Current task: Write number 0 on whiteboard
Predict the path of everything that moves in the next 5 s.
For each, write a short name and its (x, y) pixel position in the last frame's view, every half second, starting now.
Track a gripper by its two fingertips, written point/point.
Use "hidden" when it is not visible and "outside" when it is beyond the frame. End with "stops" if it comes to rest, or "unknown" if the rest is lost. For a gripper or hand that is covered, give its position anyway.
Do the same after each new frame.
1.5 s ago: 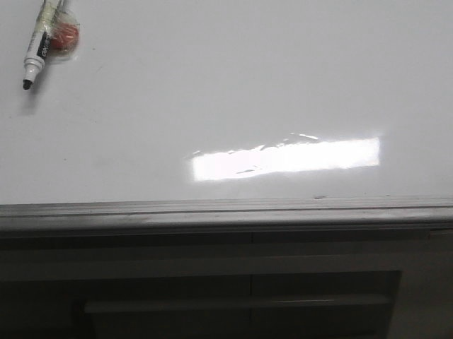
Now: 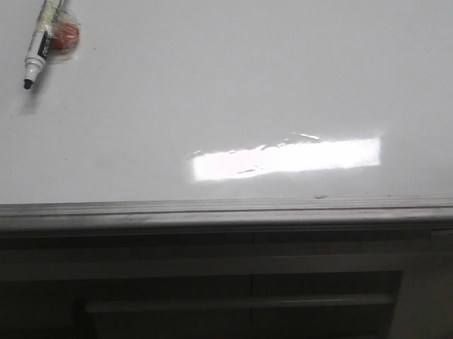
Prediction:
white marker with taped red magnet: (47, 28) (47, 28) (47, 28) (47, 28) (50, 26) (84, 80) (140, 91) (206, 63) (236, 53) (235, 60) (239, 33)
left gripper: outside outside outside (40, 30)/(2, 41) (52, 53)/(30, 54) (73, 120)/(57, 108) (114, 143)/(101, 116) (166, 131)/(157, 86) (188, 128)/(181, 75) (185, 137)/(180, 82) (190, 109)/(182, 56)

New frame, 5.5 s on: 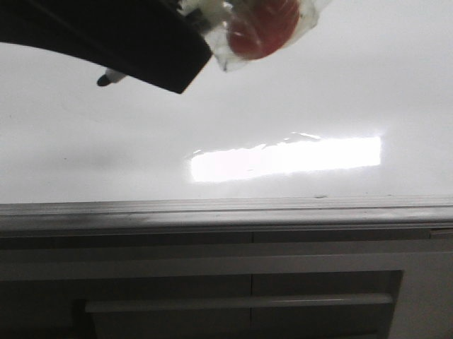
white marker with taped red magnet: (244, 0) (400, 16) hidden (325, 30) (317, 18) (283, 45) (301, 80) (332, 84) (300, 60) (258, 38) (172, 22)
right gripper: outside outside outside (329, 4)/(341, 13) outside (273, 25)/(290, 35) (298, 51)/(317, 62) (331, 54)/(349, 64) (299, 31)/(316, 42) (273, 13)/(290, 25) outside

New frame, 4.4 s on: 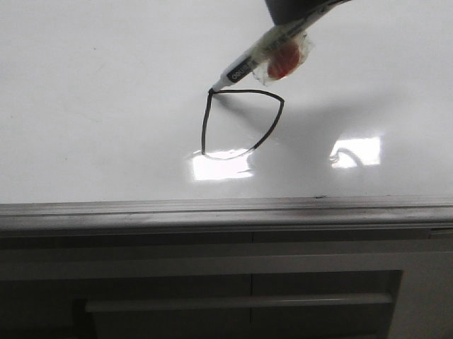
white marker with taped red magnet: (275, 42) (189, 26) (104, 10) (48, 0) (50, 0) (57, 0) (50, 0) (65, 1) (95, 39) (117, 85) (117, 84)
left gripper: outside outside outside outside outside (8, 23)/(30, 48) (25, 20)/(46, 40) (67, 25)/(69, 35) (114, 70)/(91, 78) (138, 108)/(109, 116) (148, 95)/(108, 110)

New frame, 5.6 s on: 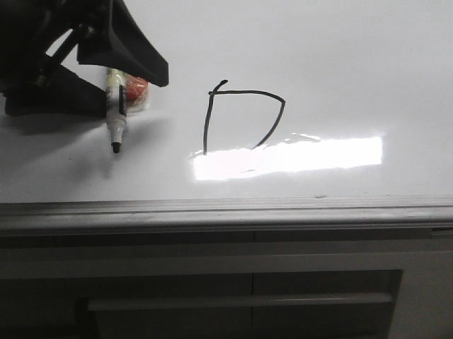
left gripper: (166, 75)/(107, 105) (110, 0)/(54, 30) outside outside outside outside outside outside outside outside outside

